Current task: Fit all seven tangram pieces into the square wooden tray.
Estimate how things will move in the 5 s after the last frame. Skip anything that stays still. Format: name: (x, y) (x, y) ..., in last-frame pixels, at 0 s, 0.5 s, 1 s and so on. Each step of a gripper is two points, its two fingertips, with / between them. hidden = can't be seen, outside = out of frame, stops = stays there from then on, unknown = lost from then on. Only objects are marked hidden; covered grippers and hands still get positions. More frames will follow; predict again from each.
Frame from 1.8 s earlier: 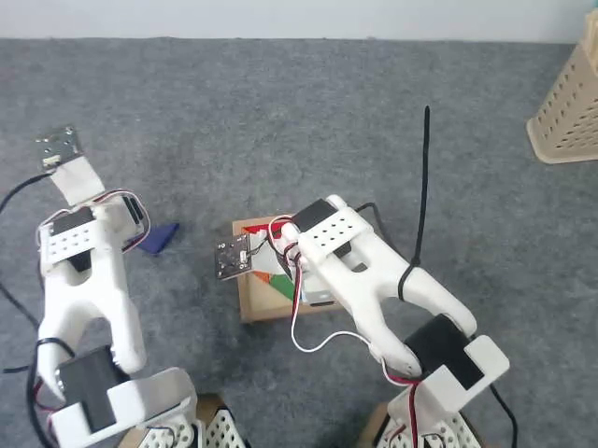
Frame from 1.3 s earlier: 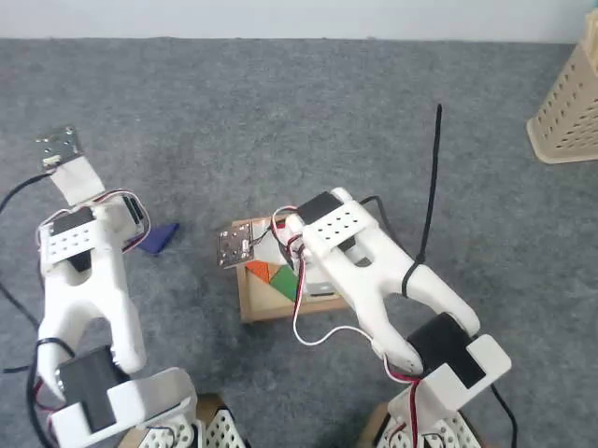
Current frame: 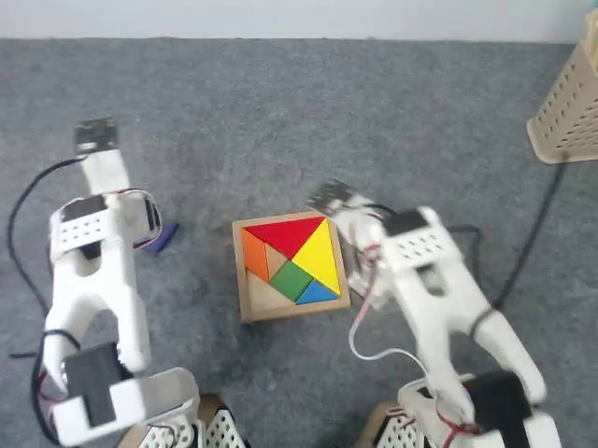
purple triangle tangram piece: (153, 235) (153, 235) (153, 237) (147, 262) (146, 275) (147, 275) (142, 277) (124, 270) (116, 269) (125, 283) (131, 288)
left gripper: (120, 233)/(127, 231) (144, 231)/(153, 236) (154, 241)/(162, 246) (161, 256)/(170, 259) (167, 244)/(177, 249) (164, 266)/(173, 271) (155, 286)/(164, 291) (136, 271)/(144, 277) (126, 271)/(135, 276) (137, 290)/(145, 296) (138, 279)/(148, 283)
right gripper: (368, 263)/(363, 268) (413, 298)/(406, 302) (419, 306)/(413, 309) stops

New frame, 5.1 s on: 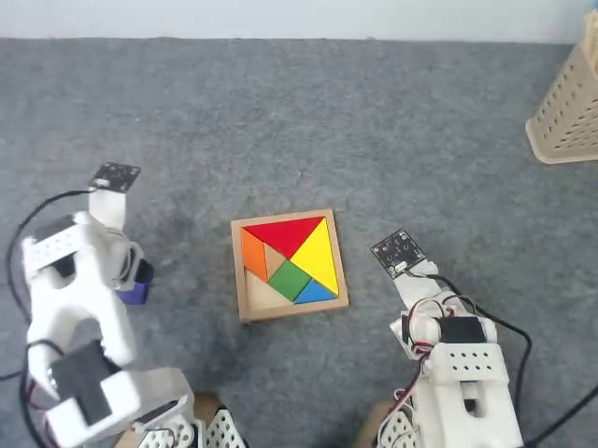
purple triangle tangram piece: (132, 288) (133, 288) (133, 288) (133, 288) (133, 288) (133, 288) (121, 271) (121, 269) hidden hidden hidden
left gripper: (138, 276)/(148, 280) (127, 301)/(135, 308) (131, 301)/(139, 309) (133, 303)/(141, 310) (136, 301)/(145, 308) (137, 298)/(146, 304) (113, 277)/(122, 283) (107, 269)/(115, 274) (125, 287)/(134, 293) (144, 305)/(152, 311) (149, 310)/(158, 316)

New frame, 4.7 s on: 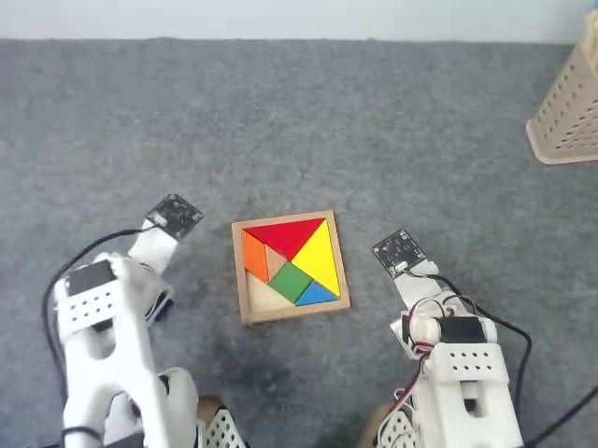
purple triangle tangram piece: hidden hidden hidden (119, 286) hidden (106, 268) (119, 265) (181, 253) (237, 252) (271, 251) (276, 253)
left gripper: (151, 312)/(160, 318) (148, 309)/(157, 315) (144, 305)/(152, 310) (131, 293)/(140, 298) (107, 276)/(116, 282) (92, 261)/(104, 269) (108, 262)/(123, 270) (174, 248)/(189, 250) (230, 249)/(245, 247) (263, 250)/(279, 246) (268, 254)/(283, 246)

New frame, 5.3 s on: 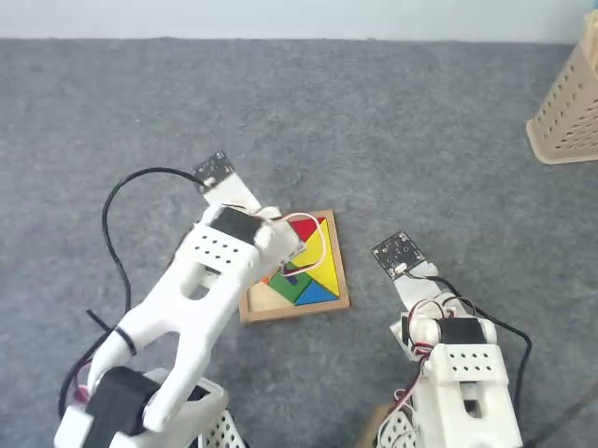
purple triangle tangram piece: (281, 259) (281, 256) (281, 253) (284, 242) (285, 238) (285, 238) (285, 238) (285, 238) (283, 245) (285, 254) (274, 258)
left gripper: (273, 260)/(286, 250) (273, 259)/(286, 247) (274, 257)/(286, 245) (272, 257)/(321, 212) (247, 241)/(312, 173) (148, 252)/(220, 208) (99, 267)/(169, 237) stops
right gripper: (420, 310)/(413, 314) (420, 310)/(413, 314) (420, 310)/(413, 314) (420, 310)/(413, 314) (420, 310)/(413, 314) (401, 274)/(394, 278) (352, 237)/(346, 241) (315, 226)/(309, 231) (306, 233)/(301, 239) (314, 255)/(308, 260) (295, 261)/(290, 267)

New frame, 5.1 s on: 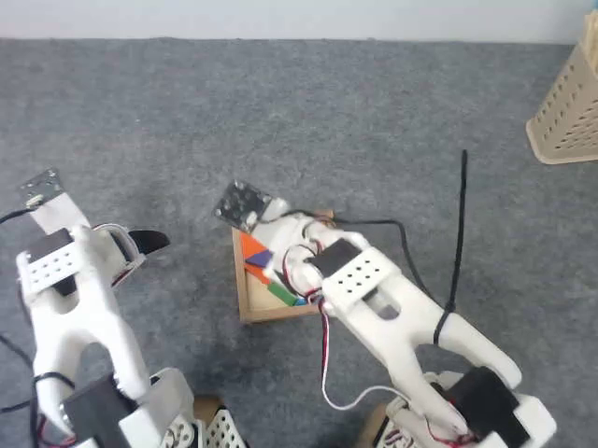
purple triangle tangram piece: (272, 259) (272, 259) (273, 265) (269, 276) (264, 285) (264, 288) (264, 292) stops
left gripper: (101, 268)/(170, 242) (101, 268)/(170, 242) (101, 268)/(170, 242) (101, 268)/(170, 242) (101, 268)/(170, 242) (105, 268)/(175, 244) (110, 268)/(181, 245) (114, 268)/(186, 247) (132, 271)/(198, 254) (150, 274)/(210, 261) (157, 271)/(213, 258)
right gripper: (292, 262)/(287, 268) (286, 246)/(281, 252) (292, 250)/(288, 256) (279, 259)/(275, 264) (273, 266)/(268, 272) (278, 272)/(273, 278) (283, 278)/(279, 284) (289, 285)/(284, 290) (340, 287)/(334, 291) (391, 289)/(385, 293) (424, 288)/(417, 291)

